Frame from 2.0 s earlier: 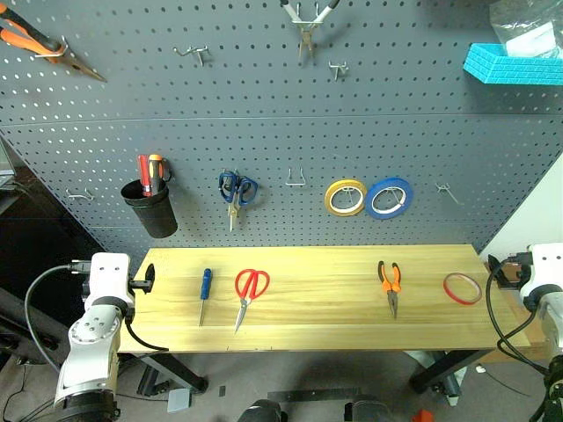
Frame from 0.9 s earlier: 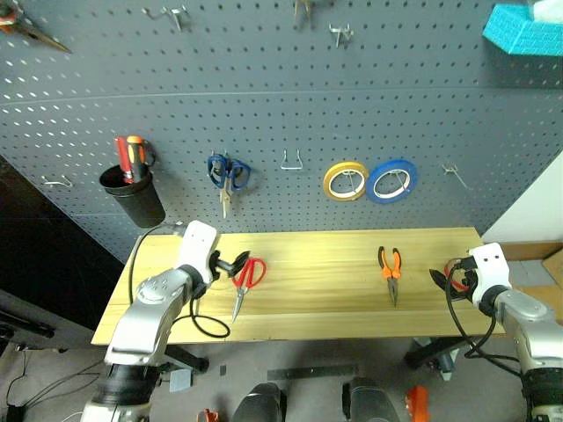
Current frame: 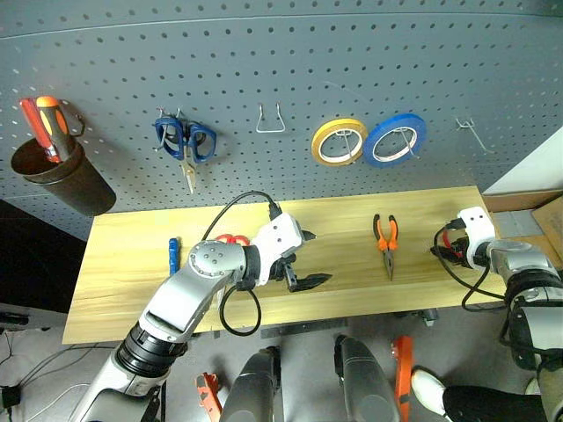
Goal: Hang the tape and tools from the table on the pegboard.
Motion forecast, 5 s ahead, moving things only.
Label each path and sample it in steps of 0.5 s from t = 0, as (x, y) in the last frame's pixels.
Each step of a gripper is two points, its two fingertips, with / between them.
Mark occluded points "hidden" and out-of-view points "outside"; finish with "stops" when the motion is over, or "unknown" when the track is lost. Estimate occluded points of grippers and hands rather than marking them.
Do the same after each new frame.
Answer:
red tape roll: (460, 238) (461, 239) (484, 194) (485, 142) (462, 148) (452, 146) (446, 147) (444, 146) (448, 145) (444, 155) (441, 161)
orange and black pliers: (387, 244) (388, 244) (384, 240) (382, 238) (380, 238) (377, 236) (374, 235) (372, 234) (312, 207) (261, 121) (239, 85)
left gripper: (333, 275)/(317, 236) (341, 267)/(325, 226) (359, 249)/(342, 205) (367, 227)/(347, 183) (331, 236)/(314, 196) (286, 254)/(274, 217) (286, 255)/(274, 218) (277, 252)/(262, 218) (249, 239)/(224, 209) (227, 219)/(194, 195) (228, 209)/(192, 187)
right gripper: (431, 250)/(461, 237) (445, 247)/(452, 243) (460, 205)/(467, 202) (454, 153)/(461, 151) (407, 193)/(426, 189) (358, 239)/(393, 234) (358, 232)/(387, 229) (366, 235)/(378, 234) (308, 216)/(318, 213) (256, 138)/(271, 131) (234, 105)/(251, 98)

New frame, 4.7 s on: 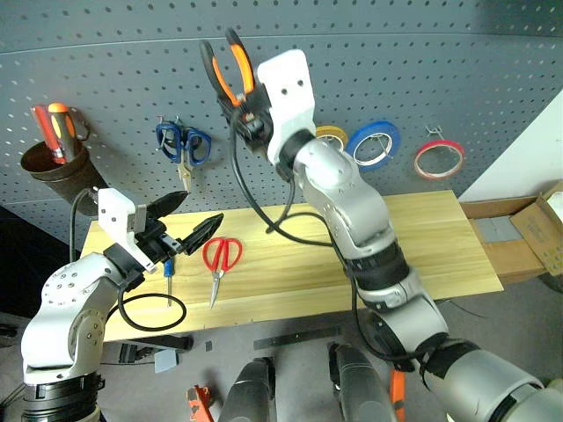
orange and black pliers: (238, 88) (240, 82) (242, 77) (246, 79) (264, 111) (280, 124) (285, 128) (285, 128) (283, 126) (271, 118) (270, 117)
left gripper: (223, 214)/(188, 192) (231, 207)/(195, 184) (238, 200)/(202, 177) (245, 194)/(210, 170) (249, 194)/(214, 168) (251, 196)/(215, 174) (257, 207)/(221, 188) (262, 210)/(227, 190) (266, 211)/(232, 190) stops
right gripper: (233, 107)/(250, 100) (235, 103)/(251, 96) (237, 98)/(253, 93) (242, 103)/(257, 98) (258, 131)/(270, 126) (283, 82)/(328, 73) (290, 117)/(338, 102) (302, 127)/(329, 118) (308, 118)/(316, 115) (281, 87)/(288, 83) (290, 73)/(300, 70)

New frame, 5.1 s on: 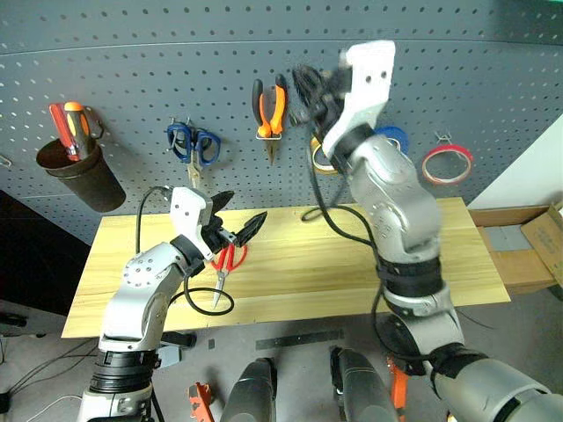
red-handled scissors: (224, 266) (221, 268) (220, 267) (218, 264) (212, 253) (193, 213) (181, 179) (182, 172) (185, 171) (186, 158) (182, 154)
left gripper: (267, 212)/(234, 192) (232, 257)/(190, 246) (224, 278)/(182, 272) (218, 276)/(199, 273) (210, 266)/(203, 264) (192, 231)/(184, 229) (183, 199)/(175, 196) (186, 189)/(180, 186) (195, 213)/(174, 209) (200, 248)/(158, 243) (187, 256)/(149, 253)
right gripper: (294, 70)/(304, 67) (281, 210)/(297, 187) (271, 273)/(288, 244) (270, 278)/(287, 248) (280, 277)/(294, 245) (291, 270)/(302, 234) (291, 251)/(302, 215) (283, 231)/(297, 195) (272, 219)/(291, 184) (253, 229)/(275, 201) (228, 253)/(250, 236)

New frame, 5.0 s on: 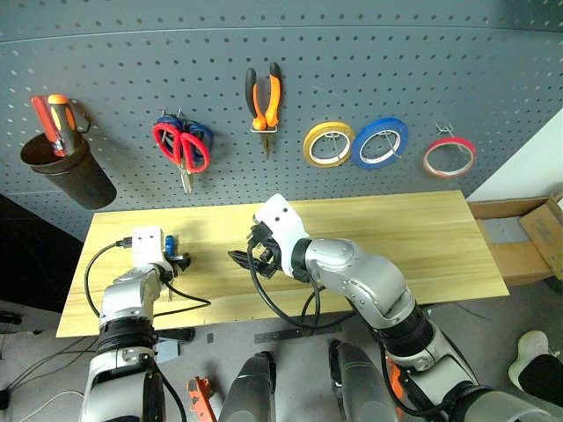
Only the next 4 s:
red tape roll: (449, 157) (437, 151) (441, 155) (441, 158) (438, 161) (434, 165) (430, 168) (424, 179) (418, 191)
orange and black pliers: (264, 108) (248, 108) (255, 109) (259, 110) (259, 114) (260, 120) (260, 127) (265, 142) (271, 156)
red-handled scissors: (182, 154) (167, 158) (174, 155) (177, 155) (178, 157) (181, 161) (185, 164) (196, 177) (208, 186)
blue screwdriver: (169, 263) (165, 271) (131, 185) hidden hidden (41, 126) (83, 161) (105, 173) (127, 182)
left gripper: (187, 256)/(149, 253) (168, 265)/(161, 265) (139, 180)/(129, 182) (67, 102)/(60, 103) (9, 69)/(4, 69) (27, 88)/(6, 98) (54, 97)/(19, 122) (154, 175)/(116, 182) (223, 256)/(182, 252)
right gripper: (228, 253)/(250, 236) (232, 244)/(252, 229) (221, 228)/(240, 193) (216, 214)/(234, 171) (215, 209)/(233, 164) (210, 209)/(227, 164) (218, 211)/(233, 169) (284, 218)/(306, 189) (352, 229)/(379, 215)

